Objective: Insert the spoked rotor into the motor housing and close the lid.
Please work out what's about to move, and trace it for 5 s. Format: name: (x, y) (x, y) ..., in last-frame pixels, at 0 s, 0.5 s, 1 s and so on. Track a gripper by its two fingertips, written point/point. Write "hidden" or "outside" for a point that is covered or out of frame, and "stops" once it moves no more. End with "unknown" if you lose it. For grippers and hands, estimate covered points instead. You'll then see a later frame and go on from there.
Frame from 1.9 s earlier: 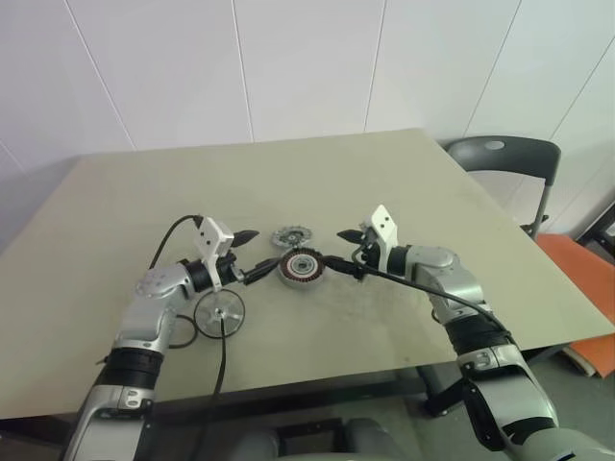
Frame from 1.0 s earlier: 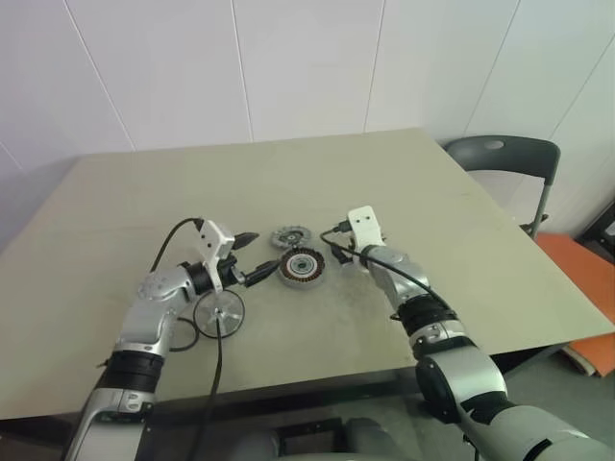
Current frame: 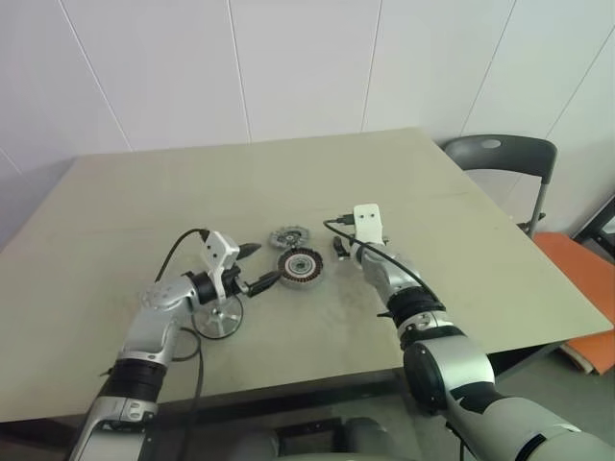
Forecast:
left gripper: (261, 245)/(283, 273) (254, 237)/(278, 262) (247, 229)/(273, 252) (229, 237)/(257, 257) (231, 241)/(258, 263) (233, 248)/(258, 272) (234, 252)/(258, 277) stops
right gripper: (335, 239)/(382, 236) (324, 224)/(350, 220) (313, 208)/(317, 205) (303, 234)/(306, 230) (295, 261)/(297, 257) (294, 266)/(296, 262) stops

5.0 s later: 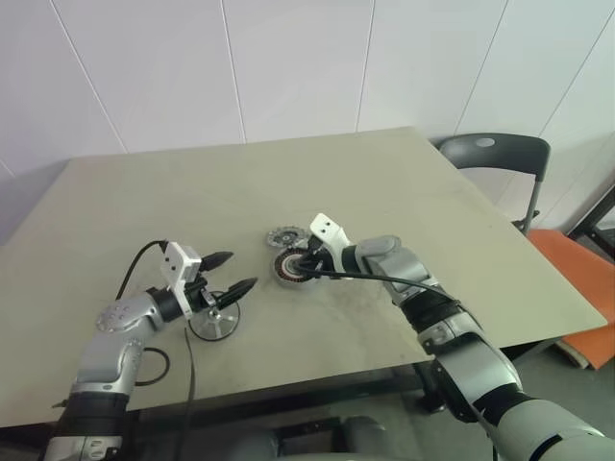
spoked rotor: (213, 316) (213, 316) (213, 316) (213, 316) (211, 319) (206, 327) (201, 335) stops
motor housing with copper coils: (295, 268) (295, 268) (295, 268) (295, 268) (293, 272) (287, 283) (281, 294) stops
round silver motor lid: (287, 237) (287, 237) (287, 237) (286, 237) (277, 247) (256, 270) (236, 293) (232, 298) stops
left gripper: (234, 253)/(258, 279) (234, 253)/(258, 278) (234, 254)/(258, 279) (235, 255)/(259, 280) (235, 255)/(259, 280) (234, 255)/(258, 279) (234, 255)/(258, 279) (234, 255)/(258, 279) (234, 254)/(258, 278) (226, 253)/(250, 274) (187, 256)/(208, 260)
right gripper: (295, 266)/(297, 262) (295, 266)/(297, 262) (296, 252)/(298, 248) (292, 259)/(295, 256) (289, 268)/(291, 264) (282, 272)/(284, 268) (276, 277)/(277, 273) (271, 284)/(273, 279) (275, 283)/(276, 279) (279, 268)/(279, 265) (283, 270)/(284, 267)

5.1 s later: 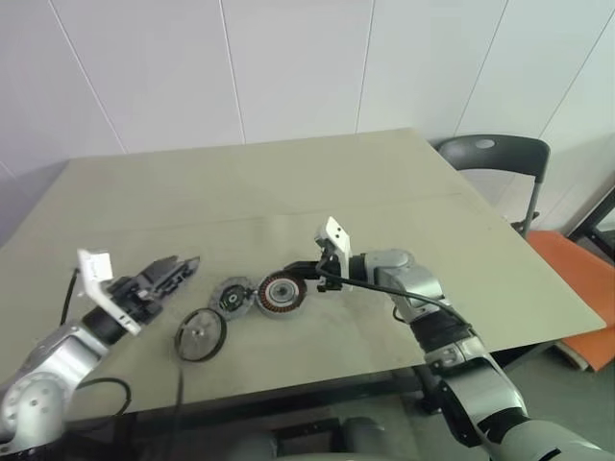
spoked rotor: (200, 336) (200, 336) (204, 336) (211, 334) (217, 336) (231, 279) (274, 276) (283, 272) (282, 282) stops
left gripper: (179, 256)/(200, 257) (176, 309)/(181, 311) (192, 314)/(195, 321) (197, 327)/(199, 330) (204, 339)/(205, 343) (215, 280)/(216, 285) (259, 274)/(259, 279) (267, 269)/(267, 274) (266, 279)/(265, 284) (268, 280)/(267, 285) (272, 279)/(271, 283)
right gripper: (283, 271)/(284, 267) (276, 276)/(277, 272) (276, 276)/(277, 272) (279, 274)/(280, 270) (279, 274)/(280, 270) (312, 269)/(312, 266) (324, 282)/(324, 279) (324, 286)/(324, 282) stops

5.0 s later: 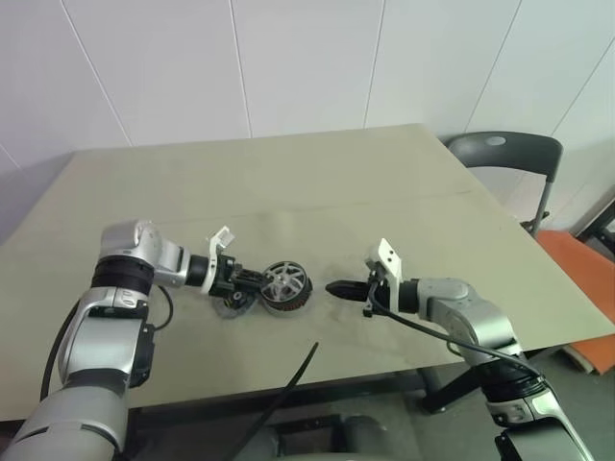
left gripper: (272, 279)/(271, 283) (274, 276)/(273, 283) (277, 273)/(274, 282) (283, 268)/(280, 276) (295, 257)/(294, 264) (307, 247)/(307, 252) (314, 244)/(314, 248) (314, 234)/(314, 237) (304, 252)/(304, 256) (286, 288)/(286, 292) (290, 261)/(291, 265)
right gripper: (326, 289)/(326, 285) (325, 289)/(325, 285) (325, 289)/(325, 285) (324, 288)/(324, 284) (322, 286)/(322, 282) (321, 284)/(321, 280) (320, 283)/(320, 279) (321, 281)/(321, 277) (320, 282)/(320, 278) (321, 280)/(321, 277) (317, 277)/(317, 273)

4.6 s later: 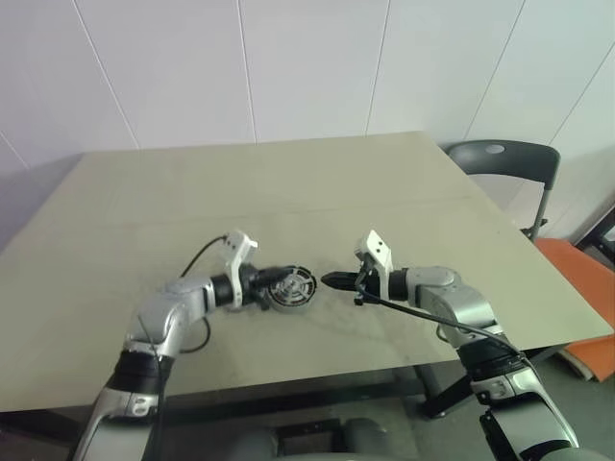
spoked rotor: (292, 286) (292, 286) (291, 286) (291, 286) (291, 286) (290, 286) (289, 283) (291, 272) (299, 277) (300, 284) (296, 286)
motor housing with copper coils: (292, 290) (292, 290) (291, 290) (291, 290) (291, 290) (290, 290) (289, 287) (291, 276) (299, 281) (300, 287) (296, 290)
round silver motor lid: (243, 291) (243, 291) (242, 291) (242, 291) (242, 291) (241, 291) (247, 280) (273, 235) (280, 251) (303, 252) (321, 258)
left gripper: (291, 269)/(292, 273) (290, 259)/(291, 263) (280, 254)/(281, 258) (242, 272)/(243, 276) (237, 312)/(238, 316) (227, 319)/(229, 323) (229, 313)/(231, 317) stops
right gripper: (321, 280)/(321, 277) (316, 276)/(316, 272) (310, 272)/(310, 269) (308, 275)/(310, 271) (328, 280)/(326, 269) (323, 295)/(307, 268) (315, 296)/(303, 270) (314, 289)/(306, 262) (317, 292)/(308, 266) (287, 290)/(282, 276) (244, 267)/(243, 262)

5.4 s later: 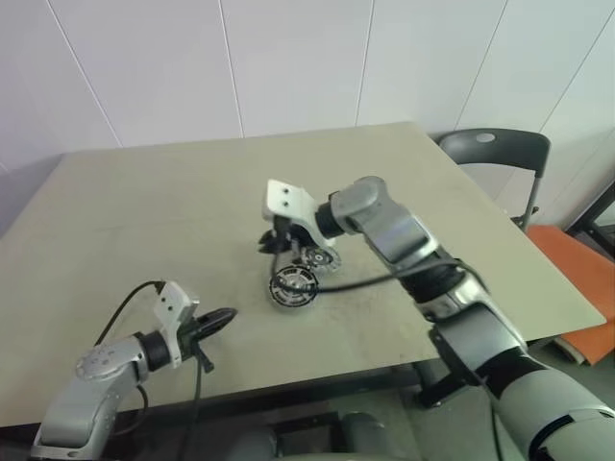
round silver motor lid: (319, 258) (318, 258) (322, 263) (330, 271) (330, 274) (331, 274) (335, 274) (337, 275) (335, 274) stops
left gripper: (236, 309)/(237, 313) (239, 307)/(240, 311) (237, 309)/(238, 312) (236, 309)/(237, 313) (235, 309)/(236, 313) (242, 303)/(243, 306) (248, 298)/(249, 302) (261, 289)/(262, 293) (285, 272)/(286, 276) (290, 276)/(291, 280) (293, 278)/(294, 281)
right gripper: (258, 251)/(258, 242) (302, 294)/(298, 278) (308, 306)/(303, 289) (296, 304)/(292, 288) (296, 296)/(293, 278) (312, 254)/(313, 242) (327, 249)/(329, 243) (337, 278)/(337, 275) (341, 295)/(345, 293) (329, 284)/(343, 292) (325, 276)/(341, 290)

